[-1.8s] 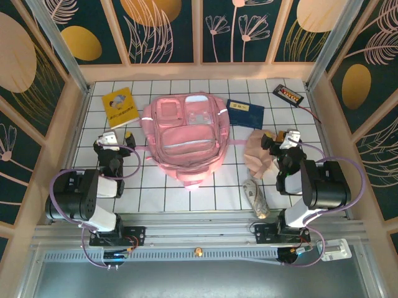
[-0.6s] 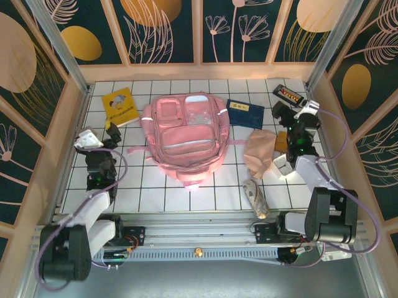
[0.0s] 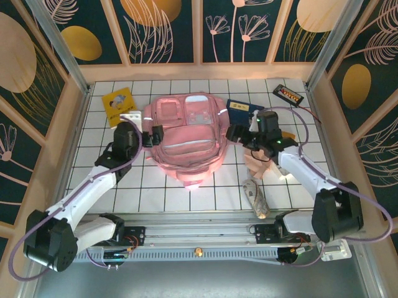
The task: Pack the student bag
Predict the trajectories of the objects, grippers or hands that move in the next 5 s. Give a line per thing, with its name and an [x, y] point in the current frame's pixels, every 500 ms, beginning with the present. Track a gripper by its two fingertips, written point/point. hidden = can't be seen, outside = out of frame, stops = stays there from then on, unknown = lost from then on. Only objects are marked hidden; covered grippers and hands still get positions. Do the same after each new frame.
robot's left gripper: [134, 126]/[157, 126] [152, 134]/[173, 135] [155, 138]/[176, 141] [156, 147]/[175, 149] [160, 135]/[180, 144] [179, 133]/[192, 151] [178, 142]/[190, 158] [177, 146]/[188, 160] [183, 152]/[192, 167] [184, 153]/[184, 153] [184, 150]/[184, 150]
robot's right gripper: [227, 134]/[240, 139] [209, 138]/[221, 141] [207, 139]/[218, 141] [204, 143]/[210, 144] [204, 135]/[204, 135] [198, 125]/[198, 125] [204, 129]/[204, 129] [211, 123]/[211, 123] [211, 122]/[211, 123] [209, 119]/[212, 122] [207, 139]/[217, 149]

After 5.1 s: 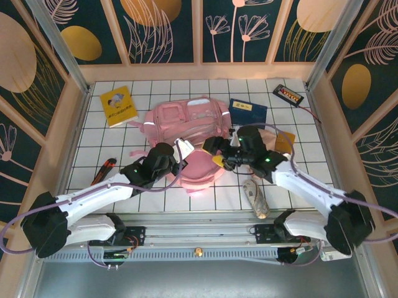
pink backpack: [188, 139] [190, 139] [195, 136] [205, 132] [209, 135] [210, 137] [213, 138] [216, 138] stops
robot's left gripper: [185, 150]/[185, 150] [184, 151]/[186, 154] [151, 145]/[174, 151] [152, 153]/[170, 157] [172, 160]/[182, 167] [178, 153]/[186, 161] [183, 156]/[183, 156] [175, 155]/[175, 155] [168, 149]/[168, 149] [173, 151]/[185, 158] [176, 155]/[187, 162]
robot's right gripper: [202, 147]/[213, 158] [192, 142]/[196, 148] [199, 116]/[200, 118] [207, 105]/[208, 106] [212, 108]/[213, 110] [213, 111]/[213, 112] [213, 113]/[214, 114] [218, 115]/[219, 116] [229, 115]/[231, 117] [226, 125]/[235, 132] [225, 151]/[235, 159]

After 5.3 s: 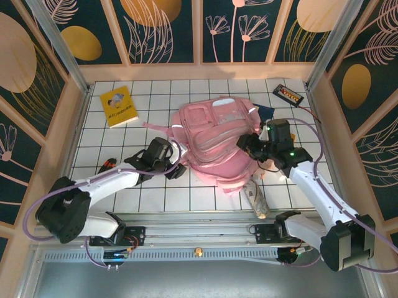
pink backpack: [217, 141] [218, 140] [218, 139] [218, 139] [218, 139] [218, 139] [217, 135] [217, 129] [217, 127] [215, 132] [215, 137]
robot's left gripper: [174, 158]/[183, 167] [176, 158]/[183, 171] [177, 159]/[184, 172] [177, 156]/[183, 167] [181, 156]/[185, 164] [184, 162]/[184, 162] [186, 161]/[186, 161] [181, 149]/[181, 149] [176, 148]/[176, 148] [155, 140]/[168, 149] [120, 123]/[141, 121]
robot's right gripper: [237, 143]/[241, 147] [238, 140]/[241, 143] [236, 139]/[240, 142] [235, 140]/[239, 144] [234, 142]/[240, 149] [236, 165]/[249, 179] [231, 172]/[239, 178] [244, 148]/[244, 149] [243, 146]/[244, 147] [228, 153]/[244, 160] [221, 134]/[235, 141]

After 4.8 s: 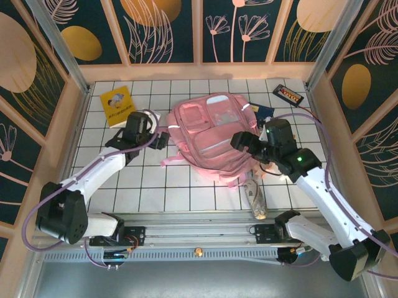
robot's left gripper: [144, 127]/[164, 134] [105, 129]/[122, 120] [103, 122]/[116, 115] [120, 107]/[135, 107] [121, 110]/[134, 109] [127, 109]/[135, 109] [132, 110]/[132, 110] [143, 131]/[143, 131] [130, 115]/[145, 113] [124, 106]/[137, 106] [123, 115]/[134, 115]
robot's right gripper: [233, 141]/[249, 149] [196, 125]/[209, 132] [175, 127]/[185, 132] [173, 129]/[183, 134] [174, 132]/[184, 137] [178, 135]/[187, 140] [180, 135]/[189, 140] [183, 141]/[192, 145] [181, 150]/[192, 154] stops

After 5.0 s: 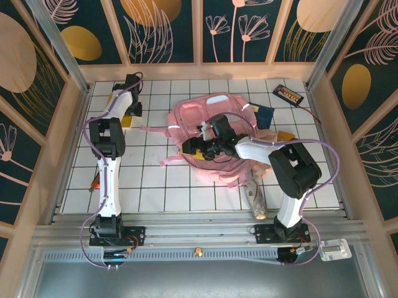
yellow book: [120, 110] [122, 114] [124, 118] [130, 129] [138, 142] [139, 144] [140, 146] [140, 142] [140, 131] [149, 130] [156, 135]
robot's left gripper: [123, 115]/[134, 115] [129, 115]/[130, 115] [132, 119]/[132, 119] [137, 131]/[137, 131] [144, 142]/[144, 142] [146, 143]/[146, 143] [142, 146]/[149, 143] [124, 143]/[133, 138] [111, 139]/[128, 131] [126, 129]/[137, 120] [147, 130]/[148, 127]
robot's right gripper: [181, 152]/[193, 156] [182, 151]/[193, 155] [181, 150]/[192, 155] [172, 145]/[183, 150] [153, 132]/[162, 138] [147, 135]/[155, 142] [146, 135]/[153, 142] [150, 143]/[150, 143] [151, 137]/[151, 137] [167, 122]/[167, 122] [169, 132]/[169, 132]

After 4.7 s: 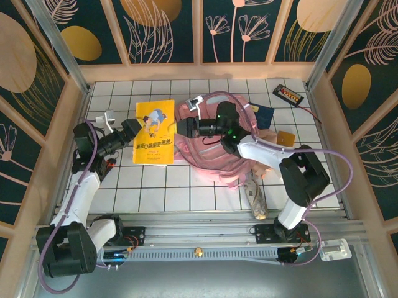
yellow book: [154, 133] [157, 136] [162, 137] [167, 136] [168, 130] [168, 129] [167, 129] [178, 126] [205, 128] [237, 136] [270, 144]
robot's left gripper: [137, 130]/[143, 122] [147, 127]/[148, 126] [155, 127]/[155, 126] [159, 127]/[160, 126] [160, 120]/[160, 119] [158, 117]/[158, 116] [159, 121]/[159, 120] [160, 121]/[160, 120] [175, 127]/[192, 126] [215, 133]/[230, 148] [218, 138]/[231, 154]
robot's right gripper: [169, 129]/[169, 129] [172, 133]/[173, 133] [174, 139]/[181, 139] [176, 140]/[178, 140] [179, 154]/[183, 156] [171, 155]/[173, 155] [175, 149]/[178, 148] [177, 141]/[178, 142] [234, 130]/[236, 131] [277, 152]/[279, 153] [276, 153]/[278, 154]

